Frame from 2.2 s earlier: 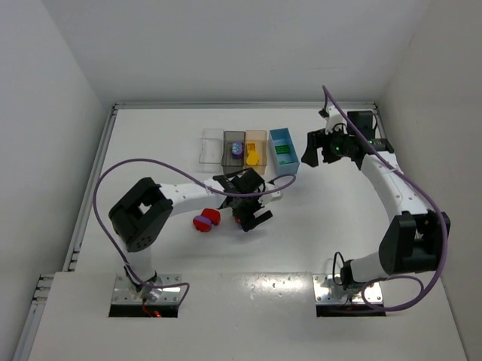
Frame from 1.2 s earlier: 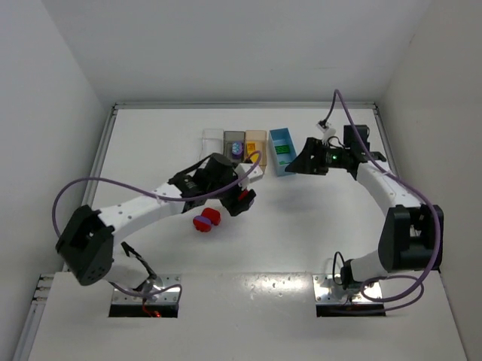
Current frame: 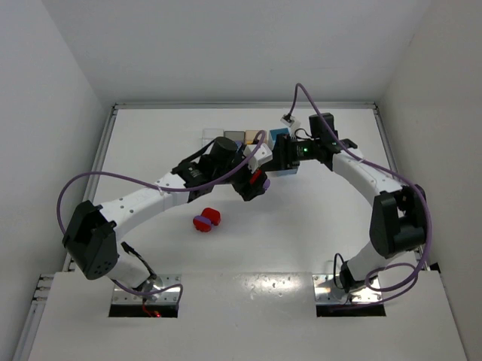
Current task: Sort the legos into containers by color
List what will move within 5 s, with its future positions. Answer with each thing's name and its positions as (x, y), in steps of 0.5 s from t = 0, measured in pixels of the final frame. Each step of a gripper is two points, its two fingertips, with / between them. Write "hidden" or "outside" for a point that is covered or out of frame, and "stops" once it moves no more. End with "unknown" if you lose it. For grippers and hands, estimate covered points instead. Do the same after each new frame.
red rounded lego: (256, 178) (257, 175) (256, 177) (256, 177) (255, 176) (257, 174) (262, 166) (265, 176) (266, 184) (263, 185) (268, 195)
green flat lego: hidden hidden hidden hidden hidden hidden (261, 158) (262, 169) (261, 178) (259, 177) (258, 167)
purple curved lego: (265, 183) (266, 181) (264, 183) (264, 183) (263, 182) (266, 180) (268, 176) (305, 192) (337, 204) (351, 209) (351, 209)
robot's left gripper: (254, 173)/(264, 190) (255, 169)/(265, 187) (252, 170)/(263, 188) (252, 170)/(263, 188) (253, 169)/(263, 187) (254, 167)/(265, 185) (240, 167)/(256, 187) (238, 157)/(246, 170) (255, 166)/(256, 176) (264, 174)/(262, 183) (263, 178)/(263, 181)
robot's right gripper: (259, 169)/(267, 169) (262, 165)/(268, 165) (263, 168)/(267, 168) (260, 171)/(264, 172) (257, 174)/(262, 175) (258, 174)/(260, 175) (268, 166)/(270, 167) (276, 169)/(277, 168) (272, 187)/(272, 184) (269, 185)/(269, 181) (271, 191)/(271, 186)

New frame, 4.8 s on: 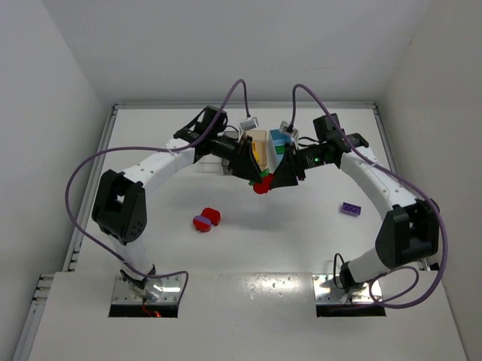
red rounded lego: (263, 184) (273, 205) (287, 191) (296, 179) (281, 162) (242, 153) (212, 155) stops
green flat lego: (259, 177) (257, 157) (289, 146) (286, 157) stops
robot's left gripper: (264, 177)/(263, 181) (260, 161)/(260, 164) (288, 146)/(292, 150) (285, 149)/(296, 155) (270, 112)/(285, 117) (154, 84)/(179, 84) (146, 124)/(168, 121) (162, 127)/(182, 126) (197, 132)/(217, 136) stops
robot's right gripper: (269, 185)/(269, 181) (278, 208)/(278, 203) (292, 195)/(294, 191) (302, 182)/(305, 179) (292, 167)/(296, 164) (218, 143)/(221, 139) (215, 151)/(220, 147) (212, 152)/(224, 138) (312, 199)/(326, 180) (347, 222)/(357, 202) (351, 214)/(359, 196)

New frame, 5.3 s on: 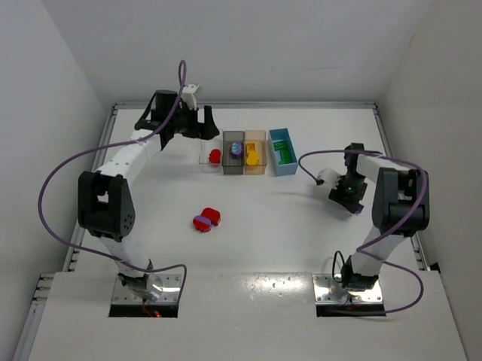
purple curved lego: (354, 209) (323, 178) (267, 146) (236, 155) (231, 161) (234, 162) stops
robot's left gripper: (199, 128)/(219, 132) (195, 138)/(215, 141) (183, 137)/(205, 138) (177, 137)/(199, 138) (179, 143)/(201, 144) (189, 154)/(210, 164) (190, 182)/(206, 200) (202, 200)/(209, 223) (218, 204)/(218, 229) (217, 202)/(216, 226) (218, 210)/(218, 215)
robot's right gripper: (353, 212)/(357, 201) (333, 180)/(336, 174) (251, 152)/(254, 148) (234, 152)/(237, 147) (227, 163)/(233, 156) (249, 147)/(258, 137) (287, 149)/(303, 137) (300, 168)/(315, 156) (305, 170)/(321, 159) stops

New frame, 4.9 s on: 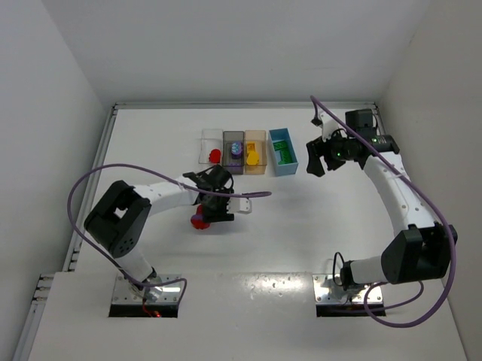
red curved lego: (206, 210) (201, 216) (198, 233) stops
red rectangular lego: (204, 212) (201, 219) (197, 229) stops
robot's left gripper: (216, 206)/(216, 221) (232, 190)/(233, 192) (190, 158)/(209, 169) (152, 161)/(175, 164) (136, 170)/(159, 171) (136, 173)/(160, 174) (138, 174)/(161, 177) (143, 174)/(165, 177) stops
robot's right gripper: (308, 170)/(324, 160) (300, 176)/(314, 167) (274, 195)/(283, 181) (219, 194)/(220, 172) (218, 244)/(217, 221) (208, 231)/(211, 206) (206, 231)/(206, 206) (218, 228)/(212, 204) (220, 231)/(211, 209) (213, 229)/(204, 207) (210, 227)/(200, 207)

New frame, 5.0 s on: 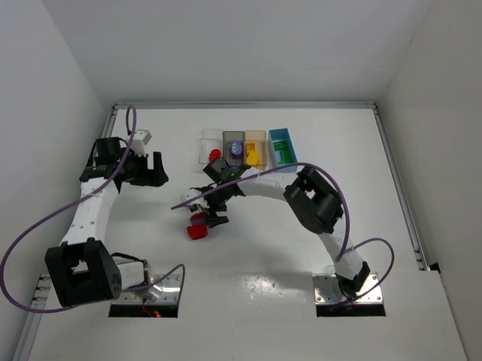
red and purple lego stack: (200, 220) (199, 220) (197, 220) (205, 216) (213, 203) (215, 186) (216, 184) (222, 178) (242, 214) (246, 219) (246, 219)
red curved lego: (197, 234) (197, 234) (195, 235) (202, 230) (208, 217) (208, 199) (209, 199) (210, 205) (209, 200) (215, 207) (219, 204)
red rectangular lego: (197, 229) (197, 229) (194, 230) (201, 226) (208, 212) (209, 195) (210, 195) (212, 201) (211, 197) (217, 203) (220, 200)
robot's left gripper: (146, 176)/(167, 178) (147, 178)/(168, 180) (147, 177)/(168, 180) (152, 178)/(172, 181) (176, 192)/(188, 193) (199, 196)/(206, 197) (203, 200)/(204, 200) (203, 206)/(205, 207) (201, 199)/(204, 201) (209, 208)/(210, 211) (212, 206)/(213, 209)
robot's right gripper: (210, 227)/(200, 207) (208, 229)/(197, 212) (205, 226)/(198, 214) (207, 225)/(201, 216) (224, 206)/(222, 195) (220, 194)/(219, 183) (220, 191)/(219, 180) (225, 184)/(226, 173) (247, 219)/(246, 210) (241, 203)/(239, 188) (238, 199)/(234, 188)

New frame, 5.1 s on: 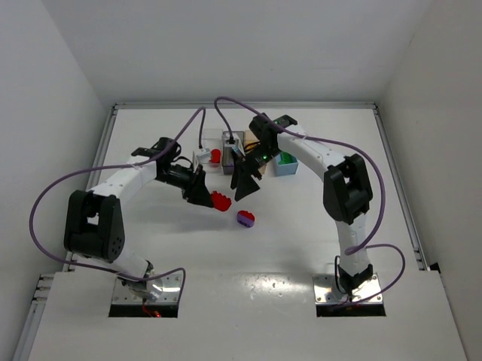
red curved lego: (220, 203) (221, 199) (222, 195) (223, 194) (220, 184) (213, 153) (210, 161) stops
red rectangular lego: (221, 199) (223, 195) (224, 191) (229, 184) (244, 160) (251, 152) (249, 146) (213, 137) (211, 140) stops
robot's left gripper: (213, 201)/(214, 205) (214, 197)/(216, 201) (216, 193)/(217, 197) (217, 191)/(219, 195) (214, 186)/(218, 190) (204, 149)/(211, 151) (199, 142)/(218, 146) (162, 119)/(186, 117) (158, 131)/(181, 129) (168, 144)/(190, 146) (180, 153)/(201, 158)
robot's right gripper: (236, 199)/(232, 188) (227, 194)/(225, 187) (223, 194)/(222, 192) (226, 187)/(225, 185) (245, 162)/(246, 161) (250, 154)/(252, 152) (247, 149)/(249, 146) (211, 137)/(215, 135) (207, 141)/(216, 138) (228, 152)/(237, 145) (268, 227)/(275, 213)

